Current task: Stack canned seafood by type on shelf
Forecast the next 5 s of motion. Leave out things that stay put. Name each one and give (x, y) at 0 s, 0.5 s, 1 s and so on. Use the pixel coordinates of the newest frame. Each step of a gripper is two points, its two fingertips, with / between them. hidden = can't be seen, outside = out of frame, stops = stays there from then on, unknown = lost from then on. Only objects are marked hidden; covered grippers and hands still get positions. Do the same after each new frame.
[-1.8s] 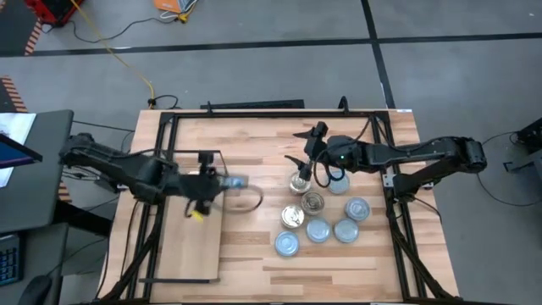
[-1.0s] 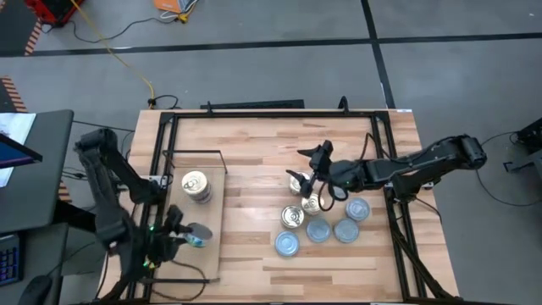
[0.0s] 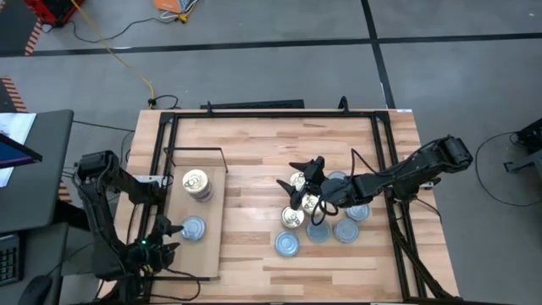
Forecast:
blue-label pull-tab can: (300, 183) (300, 183) (300, 183) (300, 183) (300, 183) (300, 183) (307, 176) (320, 172) stops
robot's left gripper: (181, 227)/(177, 242) (188, 219)/(185, 236) (222, 197)/(218, 216) (254, 176)/(251, 194) (274, 163)/(272, 181) (276, 156)/(276, 174) (277, 159)/(276, 174) (282, 150)/(282, 164) (298, 153)/(295, 165) (315, 150)/(312, 165) (324, 152)/(317, 170)
robot's right gripper: (278, 180)/(290, 164) (279, 187)/(290, 170) (288, 171)/(297, 155) (302, 167)/(309, 155) (307, 175)/(312, 165) (308, 180)/(310, 173) (318, 167)/(318, 166) (320, 153)/(322, 150) (325, 143)/(326, 140) (331, 138)/(334, 129) (337, 147)/(344, 137)

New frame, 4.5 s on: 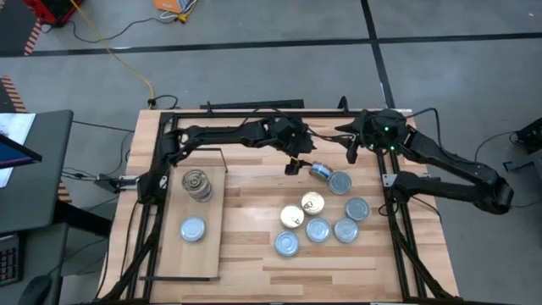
blue-label pull-tab can: (321, 171) (321, 171) (321, 171) (321, 171) (320, 170) (306, 164) (280, 168) hidden (206, 180) (200, 179) (195, 178)
robot's left gripper: (315, 150)/(312, 165) (324, 152)/(317, 170) (328, 156)/(321, 173) (322, 162)/(315, 178) (320, 165)/(317, 174) (308, 154)/(305, 164) (271, 161)/(267, 172) (233, 169)/(233, 180) (200, 174)/(202, 186) (195, 174)/(195, 185) (196, 175)/(193, 183)
robot's right gripper: (331, 138)/(334, 129) (337, 147)/(344, 137) (341, 143)/(349, 135) (340, 143)/(349, 135) (340, 143)/(349, 135) (337, 148)/(344, 138) (332, 149)/(338, 138) (329, 146)/(335, 135) (330, 145)/(335, 134) (329, 147)/(334, 136) (320, 157)/(323, 145)

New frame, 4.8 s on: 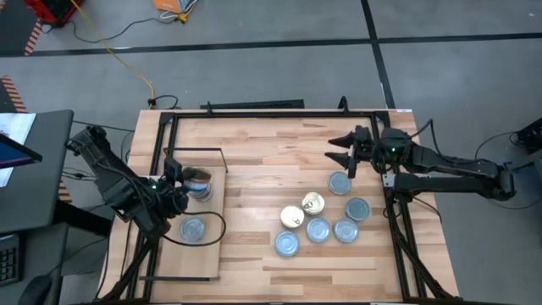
robot's left gripper: (196, 174)/(194, 184) (196, 172)/(192, 179) (189, 175)/(185, 185) (195, 177)/(192, 186) (195, 175)/(192, 187) (195, 175)/(190, 190) (191, 170)/(187, 187) (191, 170)/(187, 187) (199, 166)/(195, 183) (232, 185)/(226, 203) (260, 204)/(252, 222)
robot's right gripper: (325, 153)/(328, 142) (314, 161)/(317, 149) (309, 160)/(312, 148) (309, 158)/(312, 146) (309, 158)/(312, 146) (309, 157)/(312, 145) (309, 158)/(312, 146) (309, 158)/(312, 146) (309, 158)/(312, 147) (300, 164)/(304, 154) (306, 194)/(309, 182)

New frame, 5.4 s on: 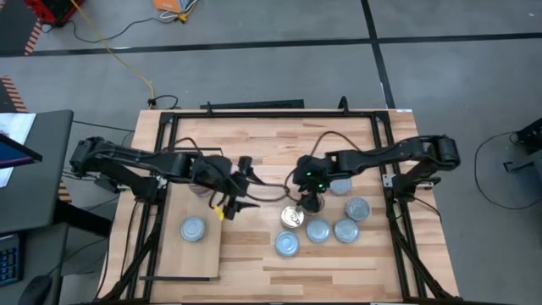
blue-label pull-tab can: (292, 217) (292, 217) (295, 208) (297, 190) (298, 186) (298, 186) (299, 186) (297, 186) (292, 185) (287, 183) (284, 183)
robot's left gripper: (266, 185)/(260, 205) (260, 174)/(256, 194) (254, 171)/(250, 191) (248, 170)/(244, 190) (247, 166)/(245, 186) (246, 164)/(245, 184) (244, 171)/(242, 191) (251, 174)/(249, 192) (271, 177)/(267, 195) (283, 177)/(281, 194) (280, 173)/(279, 190)
robot's right gripper: (297, 203)/(299, 191) (295, 206)/(296, 195) (296, 193)/(296, 193) (300, 169)/(300, 168) (305, 185)/(307, 172) (301, 190)/(306, 173) (299, 192)/(305, 176) (302, 193)/(308, 180) (297, 192)/(301, 182) (290, 191)/(293, 180) (288, 192)/(291, 180)

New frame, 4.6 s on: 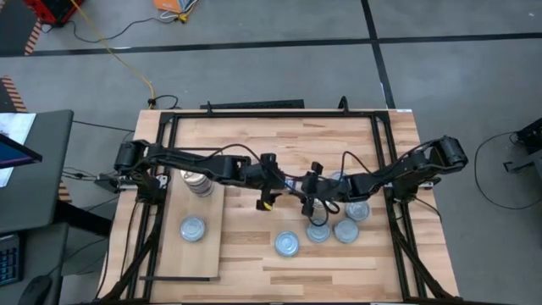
blue-label pull-tab can: (286, 183) (283, 183) (280, 184) (267, 177) (229, 177) (205, 169) (197, 166) stops
robot's left gripper: (283, 175)/(281, 192) (280, 173)/(279, 190) (278, 177)/(276, 190) (267, 172)/(266, 183) (227, 178)/(225, 190) (198, 159)/(197, 171) (194, 156)/(194, 167) (192, 160)/(191, 176) (192, 160)/(189, 176) (191, 158)/(187, 173) (189, 161)/(184, 175)

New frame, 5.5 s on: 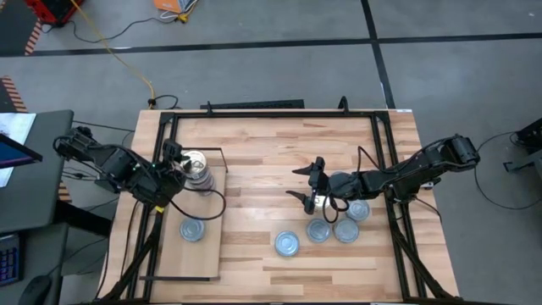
plain-top silver can: (287, 244) (287, 244) (287, 244) (287, 244) (287, 244) (287, 244) (287, 242) (288, 240) (286, 227) (289, 212) (294, 203)
robot's left gripper: (189, 158)/(184, 173) (188, 159)/(184, 174) (224, 178)/(221, 193) (264, 201)/(259, 214) (282, 218)/(275, 230) (284, 211)/(278, 223) (281, 216)/(274, 227) (275, 226)/(269, 238) (273, 226)/(266, 237) (270, 223)/(264, 233) (271, 218)/(265, 228)
robot's right gripper: (287, 191)/(293, 171) (287, 190)/(293, 171) (290, 190)/(296, 173) (301, 216)/(302, 200) (316, 203)/(321, 189) (312, 198)/(313, 185) (296, 231)/(293, 216) (293, 237)/(291, 221) (293, 214)/(293, 200) (298, 198)/(300, 188) (299, 190)/(301, 179)

